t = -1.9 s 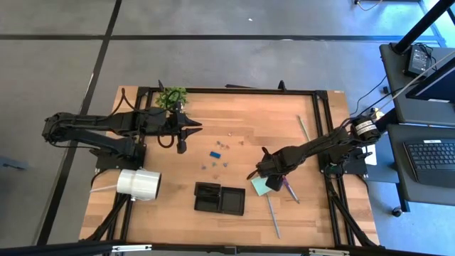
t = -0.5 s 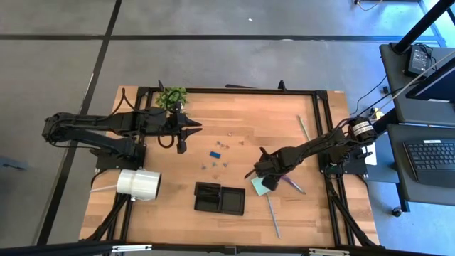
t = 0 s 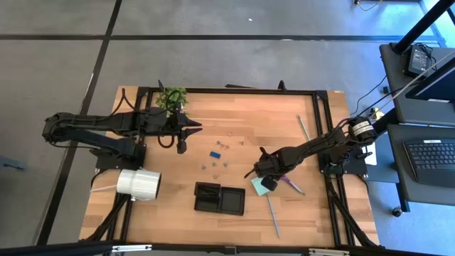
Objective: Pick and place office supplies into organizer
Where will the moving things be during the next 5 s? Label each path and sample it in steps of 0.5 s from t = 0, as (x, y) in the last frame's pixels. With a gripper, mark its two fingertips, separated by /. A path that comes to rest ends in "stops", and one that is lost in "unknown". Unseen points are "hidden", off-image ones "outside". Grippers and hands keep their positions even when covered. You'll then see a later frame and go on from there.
purple scissors: (287, 181) (285, 178) (267, 160) (239, 132) (228, 120) (223, 116) (219, 114) stops
robot's left gripper: (202, 126)/(202, 128) (202, 126)/(202, 128) (203, 125)/(203, 128) (213, 132)/(212, 139) (224, 124)/(225, 132) (220, 117)/(224, 125) (220, 118)/(223, 126) (219, 116)/(223, 123) (220, 112)/(224, 119) (222, 113)/(222, 114) (222, 114)/(223, 115)
robot's right gripper: (273, 174)/(274, 171) (272, 173)/(274, 170) (253, 144)/(255, 142) (228, 119)/(230, 115) (225, 121)/(227, 117) (219, 114)/(222, 110) (214, 112)/(216, 108) (214, 111)/(216, 107) (212, 112)/(215, 108) stops

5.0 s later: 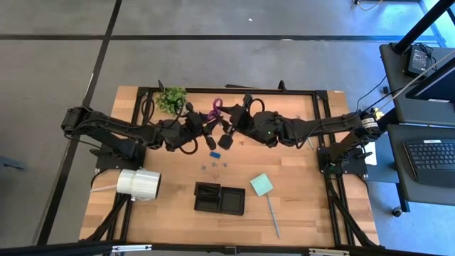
purple scissors: (216, 114) (213, 114) (211, 136) (209, 163) (209, 179) (211, 181) (214, 184) (214, 186) stops
robot's left gripper: (222, 114)/(223, 115) (220, 113)/(221, 114) (217, 149)/(217, 150) (214, 179)/(213, 180) (212, 182)/(211, 184) (214, 187)/(213, 189) (214, 189)/(214, 191) (215, 190)/(214, 192) (215, 190)/(214, 192) (211, 187)/(209, 192) (210, 187)/(208, 192)
robot's right gripper: (212, 114)/(215, 108) (215, 119)/(223, 104) (230, 121)/(237, 107) (234, 123)/(242, 112) (232, 126)/(241, 115) stops

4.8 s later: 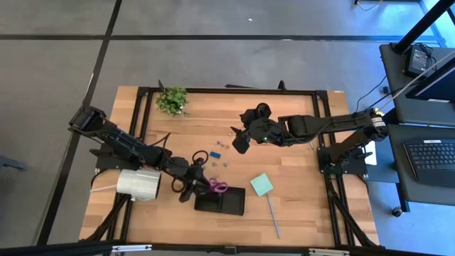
robot's left gripper: (211, 187)/(209, 192) (207, 187)/(205, 192) (205, 155)/(204, 161) (205, 138)/(205, 143) (205, 137)/(206, 142) (204, 133)/(206, 137) stops
robot's right gripper: (231, 127)/(240, 116) (231, 127)/(240, 116) (250, 134)/(259, 125) (281, 112)/(292, 105) (292, 113)/(303, 108) (294, 117)/(304, 114) (293, 117)/(303, 115) (292, 117)/(300, 116) (292, 120)/(298, 119) (293, 124)/(298, 123) (293, 124)/(296, 123)

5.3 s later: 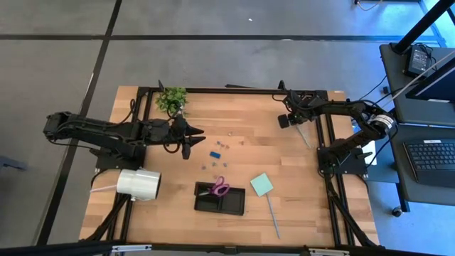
mint green pen: (301, 133) (299, 134) (294, 133) (272, 124) (243, 113) (226, 121) (220, 127) (218, 132) stops
robot's left gripper: (204, 132)/(206, 137) (204, 132)/(206, 137) (204, 133)/(206, 137) (204, 133)/(206, 137) (206, 125)/(207, 129) (207, 121)/(208, 127) (214, 123)/(215, 130) (215, 122)/(215, 130) (215, 120)/(215, 127) stops
robot's right gripper: (293, 124)/(295, 123) (294, 123)/(295, 123) (287, 121)/(287, 121) (265, 113)/(266, 113) (229, 91)/(229, 91) (219, 104)/(219, 104) (213, 111)/(213, 111) (210, 116)/(210, 115) (208, 118)/(208, 118) stops

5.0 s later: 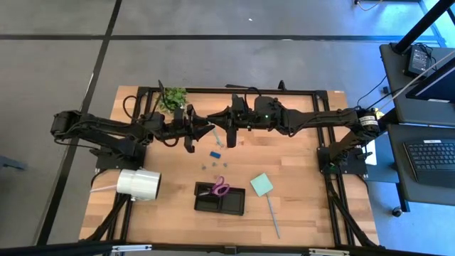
mint green pen: (215, 133) (215, 133) (215, 133) (214, 133) (210, 147) (209, 165) (211, 177) (214, 182) (213, 185) stops
robot's left gripper: (215, 121)/(215, 125) (215, 122)/(215, 123) (215, 123)/(215, 123) (215, 124)/(215, 124) (214, 142)/(214, 142) (212, 170)/(212, 170) (220, 176)/(220, 176) (220, 182)/(220, 182) (220, 182)/(220, 185) (216, 177)/(215, 179) (207, 150)/(207, 154)
robot's right gripper: (206, 119)/(207, 119) (206, 119)/(206, 118) (206, 120)/(206, 118) (206, 125)/(208, 114) (226, 128)/(230, 114) (226, 127)/(231, 115) (227, 128)/(233, 116) (229, 129)/(234, 118) (229, 129)/(234, 118) (234, 131)/(241, 122) (261, 160)/(273, 153)

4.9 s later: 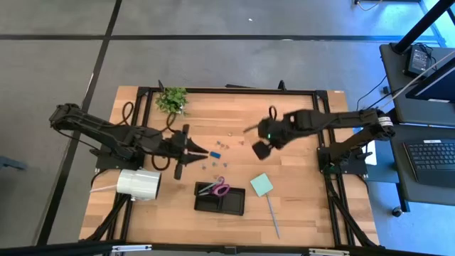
lavender pen: (273, 216) (273, 216) (273, 216) (273, 216) (273, 216) (273, 216) (277, 215) (281, 213) (276, 203) (255, 168) (236, 135)
robot's left gripper: (208, 153)/(208, 156) (207, 151)/(207, 155) (207, 151)/(207, 154) (207, 152)/(207, 155) (207, 152)/(207, 155) (207, 151)/(207, 154) (207, 151)/(207, 154) (207, 151)/(207, 154) (207, 151)/(207, 154) (208, 145)/(208, 148) (217, 134)/(217, 142)
robot's right gripper: (259, 153)/(271, 145) (263, 185)/(275, 176) (263, 193)/(276, 185) (262, 198)/(273, 192) (265, 198)/(273, 193) (267, 199)/(272, 196) (268, 199)/(271, 197) (269, 197)/(269, 197) (266, 195)/(266, 194) (246, 146)/(246, 146) (234, 115)/(234, 115)

